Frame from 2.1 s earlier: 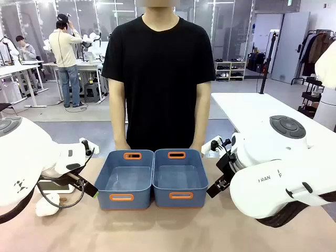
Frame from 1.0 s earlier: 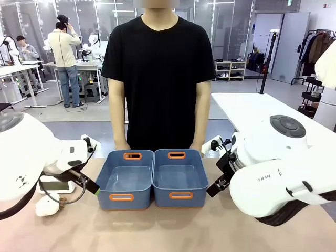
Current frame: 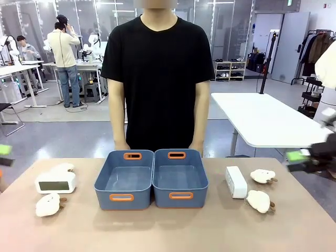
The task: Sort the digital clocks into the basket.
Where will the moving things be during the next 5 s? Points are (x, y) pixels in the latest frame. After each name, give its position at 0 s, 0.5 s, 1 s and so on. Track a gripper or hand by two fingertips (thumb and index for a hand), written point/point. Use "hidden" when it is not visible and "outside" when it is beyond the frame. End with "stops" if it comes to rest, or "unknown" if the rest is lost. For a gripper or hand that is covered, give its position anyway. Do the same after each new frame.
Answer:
white cloud plush toy: (263, 176) (263, 176) (263, 176) (258, 172) (235, 155) (211, 137) (169, 144) (128, 171) (129, 175) stops
hand on the left: (130, 154)/(124, 161) (130, 154)/(125, 161) (133, 154)/(128, 160) (138, 153)/(134, 159) (138, 153)/(134, 159) (138, 153)/(134, 159) (134, 152)/(131, 159) (126, 153)/(122, 160) (119, 156)/(115, 163) (122, 157)/(118, 163) (127, 156)/(123, 163)
hand on the right: (190, 153)/(195, 160) (190, 152)/(195, 159) (202, 150)/(209, 157) (243, 150)/(251, 157) (227, 140)/(230, 149) (211, 130)/(209, 142) (173, 139)/(167, 151) (137, 153)/(131, 162) (156, 133)/(150, 140) (172, 137)/(171, 144) (188, 146)/(192, 153)
robot's left gripper: (19, 152)/(22, 161) outside outside outside outside outside outside outside (1, 183)/(12, 158) (12, 178)/(21, 154) (9, 180)/(21, 157)
robot's right gripper: (280, 167)/(281, 156) outside outside stops

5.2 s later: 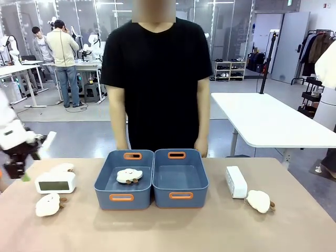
white digital clock: (56, 182) (56, 182) (56, 182) (56, 182) (56, 181) (56, 181) (56, 181) (56, 179) (57, 178) (102, 160) (152, 146)
white cloud plush toy: (62, 170) (62, 170) (62, 170) (63, 168) (75, 160) (108, 157) (131, 171) (131, 176) (132, 181) stops
hand on the left: (129, 156)/(124, 163) (140, 151)/(136, 158) (105, 150)/(99, 155) (83, 161)/(73, 163) (82, 161)/(70, 163) (115, 156)/(103, 164) (139, 165)/(129, 175) (135, 159)/(128, 167) (131, 153)/(127, 160) (130, 151)/(126, 157) (131, 150)/(126, 157)
hand on the right: (195, 150)/(200, 157) (207, 157)/(213, 162) (195, 154)/(200, 160) (183, 153)/(188, 159) (180, 152)/(184, 158) (189, 151)/(194, 158) (195, 151)/(201, 157) (197, 151)/(202, 157) (199, 152)/(203, 157) (198, 151)/(202, 156) (196, 150)/(201, 156)
robot's left gripper: (28, 180)/(40, 161) (49, 177)/(58, 161) (56, 186)/(63, 173) (55, 192)/(61, 183) (55, 191)/(59, 184) (54, 191)/(59, 184) (54, 191)/(59, 184) (54, 191)/(59, 184) (55, 191)/(59, 183) (76, 152)/(81, 144) (152, 157)/(154, 150)

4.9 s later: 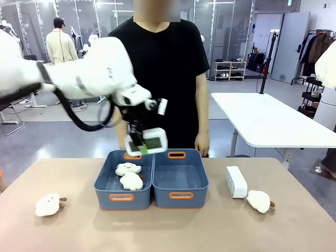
white digital clock: (146, 142) (174, 161) (180, 183) stops
white cloud plush toy: (259, 202) (259, 202) (259, 202) (259, 202) (259, 202) (259, 202) (255, 175) (223, 143) (158, 146) (128, 177) (128, 175)
hand on the left: (129, 150)/(125, 156) (136, 151)/(132, 159) (151, 148)/(146, 155) (151, 148)/(147, 155) (152, 149)/(147, 155) (141, 147)/(137, 150) (137, 147)/(132, 151) (132, 148)/(128, 154) (122, 149)/(117, 154) (122, 150)/(117, 155) (139, 151)/(134, 156)
hand on the right: (196, 150)/(201, 156) (196, 150)/(202, 156) (204, 155)/(208, 159) (218, 151)/(222, 155) (231, 147)/(236, 151) (247, 180)/(253, 192) (248, 165)/(258, 177) (216, 135)/(227, 149) (154, 136)/(155, 152) (143, 164)/(138, 174) (184, 155)/(184, 162)
robot's left gripper: (141, 151)/(144, 144) (174, 171)/(174, 162) (171, 172)/(172, 160) (153, 160)/(153, 150) (103, 158)/(102, 151) (17, 164)/(18, 161) outside outside stops
robot's right gripper: outside outside outside outside outside outside outside outside (324, 160)/(309, 159) (269, 170)/(252, 176) (276, 173)/(258, 178)

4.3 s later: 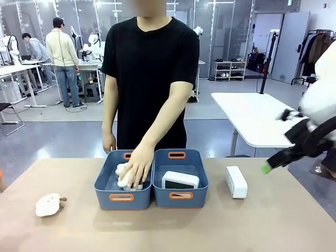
white digital clock: (236, 182) (236, 182) (236, 182) (236, 182) (236, 182) (237, 182) (215, 173) (193, 163) (183, 163) (182, 168) (183, 168)
white cloud plush toy: (49, 205) (49, 205) (49, 205) (49, 205) (49, 205) (49, 205) (49, 205) (49, 205) (49, 205) (53, 203) (62, 197)
hand on the left: (115, 150)/(110, 154) (132, 151)/(127, 156) (150, 152)/(144, 158) (152, 153)/(147, 159) (136, 154)/(132, 159) (145, 153)/(140, 159) (126, 151)/(117, 155) (106, 150)/(93, 152) (83, 169)/(60, 174) (70, 190)/(45, 200) (74, 196)/(65, 205)
hand on the right: (126, 168)/(120, 180) (168, 159)/(166, 167) (210, 149)/(211, 154) (210, 148)/(212, 152) (207, 146)/(209, 152) (209, 152)/(212, 156) (209, 154)/(213, 158) (209, 155)/(213, 160) (197, 151)/(200, 157) (182, 147)/(185, 153) (176, 147)/(180, 154)
robot's right gripper: (280, 166)/(263, 171) (273, 168)/(257, 174) (267, 183)/(246, 184) (247, 182)/(224, 179) (240, 192)/(231, 192) (237, 192)/(237, 192) (238, 173)/(227, 173) (206, 163)/(195, 163) (195, 168)/(178, 170) (206, 161)/(186, 162) (276, 174)/(264, 161)

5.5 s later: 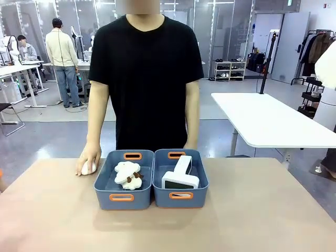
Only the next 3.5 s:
white cloud plush toy: (128, 174) (128, 174) (128, 179) (128, 182) (128, 177) (126, 177) (113, 178) (110, 178)
white cloud plush toy: (88, 166) (90, 144) (124, 167) (138, 177) (140, 172) (140, 185) stops
hand on the left: (97, 168)/(90, 172) (97, 142)/(81, 148) (133, 163)/(124, 174) (146, 171)/(138, 183) (143, 151)/(130, 158) (131, 148)/(126, 153) (130, 153)/(125, 160) (120, 155)/(116, 162)
hand on the right: (184, 150)/(189, 157) (194, 151)/(200, 157) (200, 153)/(204, 157) (201, 152)/(203, 157) (203, 154)/(207, 159) (206, 154)/(211, 158) (201, 146)/(203, 150) (200, 146)/(202, 151)

